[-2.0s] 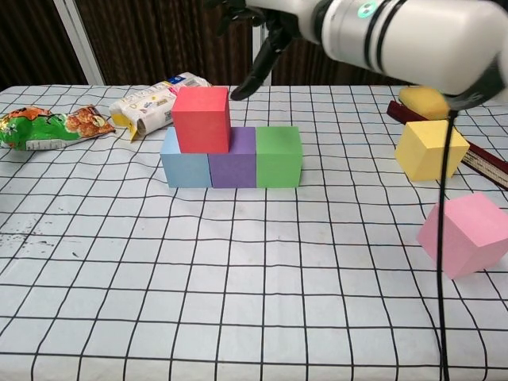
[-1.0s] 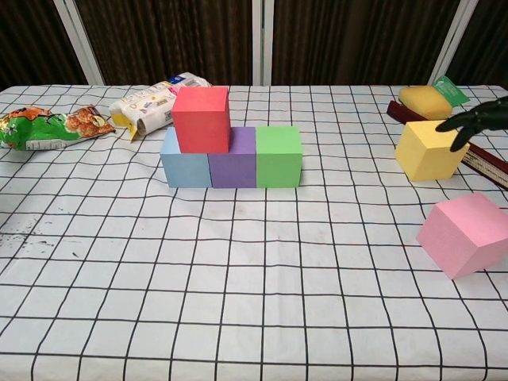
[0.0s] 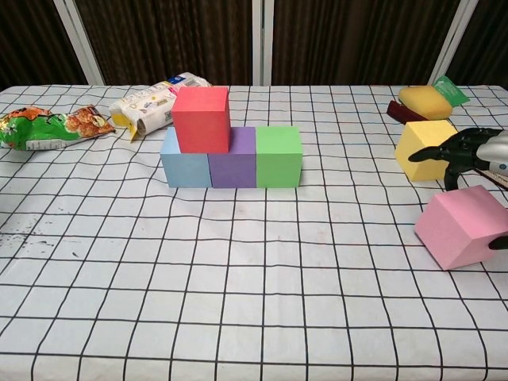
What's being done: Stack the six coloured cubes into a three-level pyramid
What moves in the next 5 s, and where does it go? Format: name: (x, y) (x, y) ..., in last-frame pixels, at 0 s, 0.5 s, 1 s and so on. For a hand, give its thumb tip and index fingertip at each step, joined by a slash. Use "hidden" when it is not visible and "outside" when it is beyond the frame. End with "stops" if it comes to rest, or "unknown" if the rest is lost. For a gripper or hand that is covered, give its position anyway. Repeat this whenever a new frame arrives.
pink cube: (464, 227) (414, 90) (327, 94) (275, 101) (274, 109) (279, 110) (284, 114) (282, 117) stops
black and silver robot hand: (491, 245)/(410, 159) (432, 110)/(379, 2) (338, 108)/(293, 16) (280, 111)/(243, 31) (279, 118)/(247, 42) (284, 119)/(250, 46) (288, 123)/(254, 52) (287, 125)/(254, 54) (289, 112)/(259, 37) (300, 98)/(281, 17) (304, 110)/(296, 30)

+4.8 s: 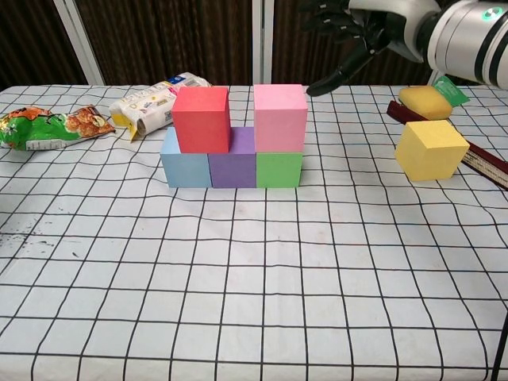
pink cube: (280, 117) (280, 117) (280, 119) (275, 107) (266, 114) (262, 115) (259, 116) (257, 117) stops
black and silver robot hand: (310, 92)/(300, 10) (297, 137)/(289, 60) (286, 130)/(284, 56) (280, 117)/(282, 40) (270, 124)/(267, 50) (266, 125)/(262, 51) (264, 126)/(260, 52) (262, 127)/(259, 54) stops

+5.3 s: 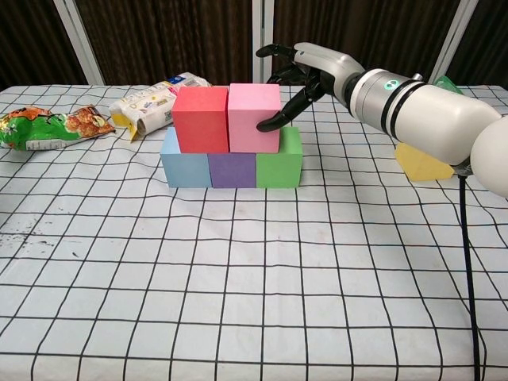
black and silver robot hand: (259, 128)/(257, 55) (258, 129)/(256, 56) (257, 129)/(256, 56) (258, 129)/(257, 56) (257, 128)/(256, 56) (256, 129)/(255, 57) (257, 129)/(256, 58) (258, 127)/(254, 53) (325, 72)/(335, 2) (434, 114)/(403, 42) (471, 149)/(423, 87)

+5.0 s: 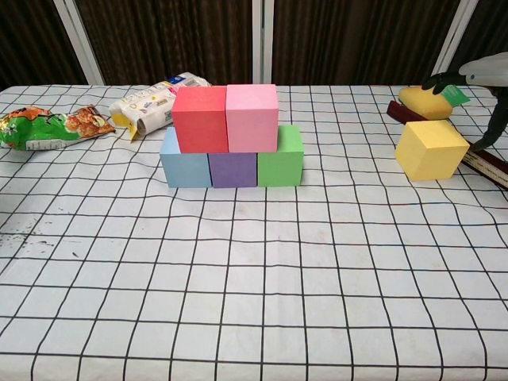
yellow cube: (431, 150) (431, 150) (418, 112) (319, 45) (251, 19) (235, 47) (226, 59) (217, 56) (218, 57) (218, 62) (217, 67)
black and silver robot hand: (471, 149)/(423, 87) (449, 156)/(402, 93) (437, 118)/(398, 44) (335, 44)/(303, 16) (263, 13)/(237, 0) (243, 41)/(220, 0) (234, 56)/(212, 0) (225, 54)/(204, 0) (226, 54)/(204, 0) (225, 59)/(204, 0) (224, 63)/(204, 0)

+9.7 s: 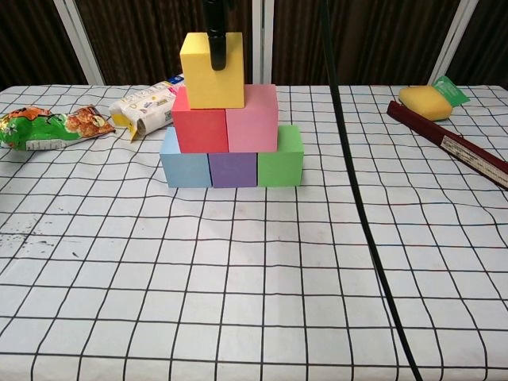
black and silver robot hand: (218, 68)/(195, 0) (217, 70)/(194, 0) (217, 71)/(194, 0) (217, 74)/(190, 1) (215, 75)/(188, 2) (217, 74)/(190, 1) (214, 66)/(190, 0) (244, 49)/(225, 0) (317, 61)/(301, 15) (341, 120)/(327, 55) (324, 139)/(314, 76)

